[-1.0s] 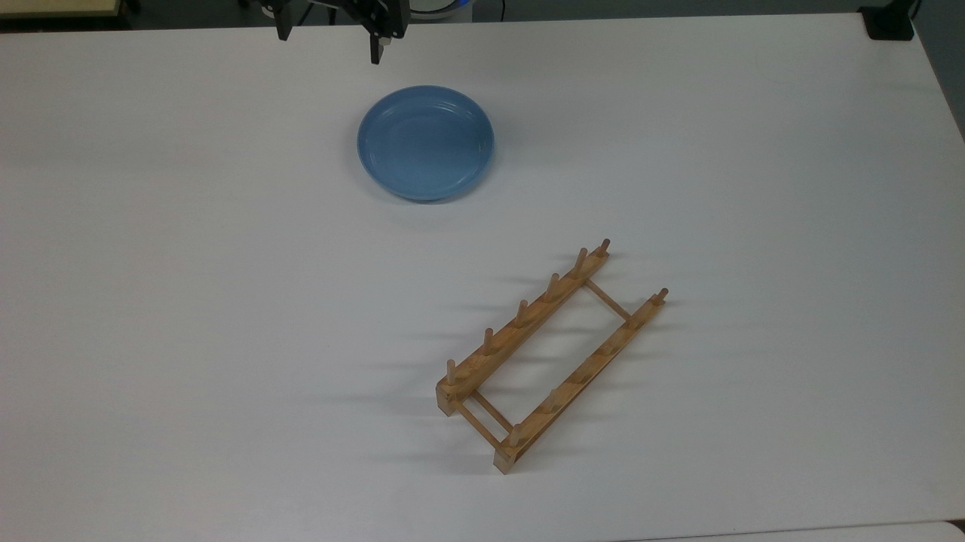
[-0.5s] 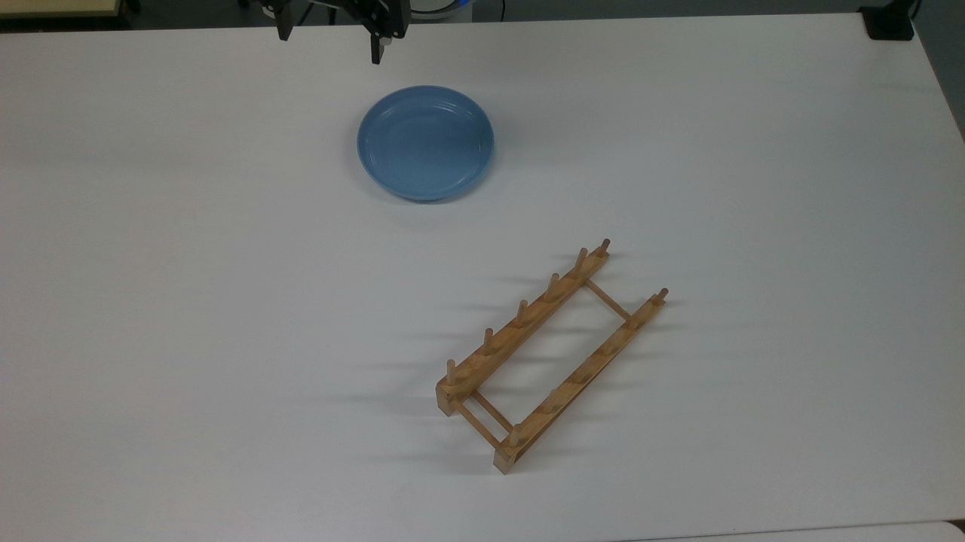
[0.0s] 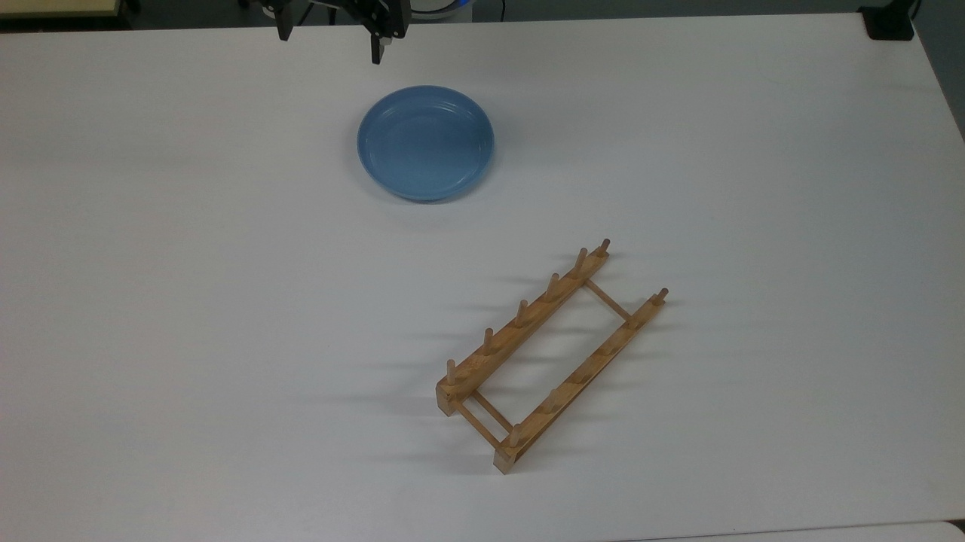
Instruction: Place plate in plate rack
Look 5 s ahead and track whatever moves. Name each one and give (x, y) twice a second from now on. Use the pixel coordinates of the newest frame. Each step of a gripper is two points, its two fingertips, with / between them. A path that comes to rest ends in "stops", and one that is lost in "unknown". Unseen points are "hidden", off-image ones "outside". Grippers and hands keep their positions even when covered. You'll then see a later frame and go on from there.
blue plate: (425, 143) (425, 143) (425, 143) (425, 143) (425, 143) (426, 152) (432, 155) (484, 176) (545, 238) (564, 276) (568, 296)
gripper: (293, 35)/(375, 58) (298, 56)/(381, 62) (324, 121)/(390, 108) (341, 161)/(381, 150) (354, 171)/(376, 165) (363, 173)/(366, 172) (350, 156)/(353, 155) (386, 154)/(390, 154) (467, 185)/(472, 186) (482, 219)/(486, 221) (494, 237)/(498, 239)

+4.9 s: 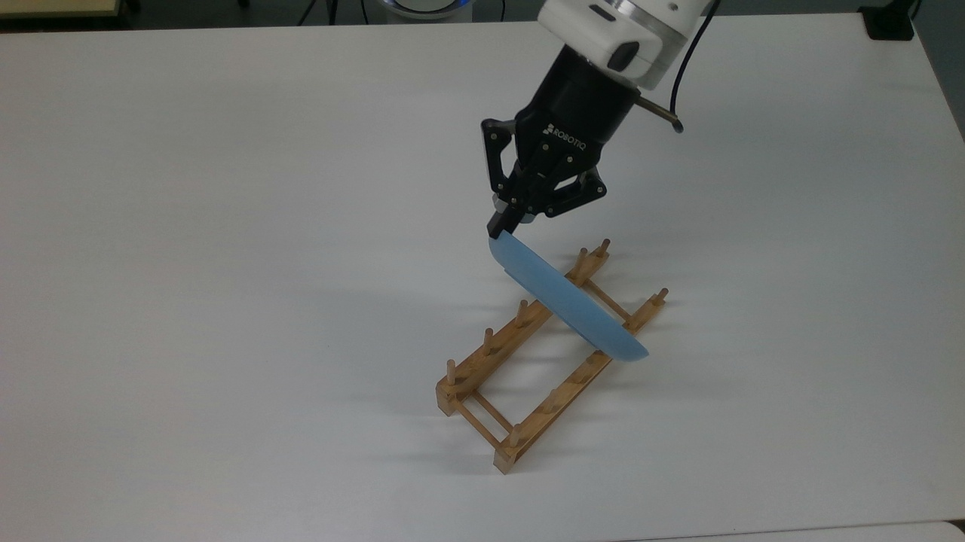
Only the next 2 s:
gripper: (491, 234)/(495, 236) (495, 243)/(501, 246) (512, 238)/(527, 246) (510, 220)/(561, 247) (460, 158)/(546, 186)

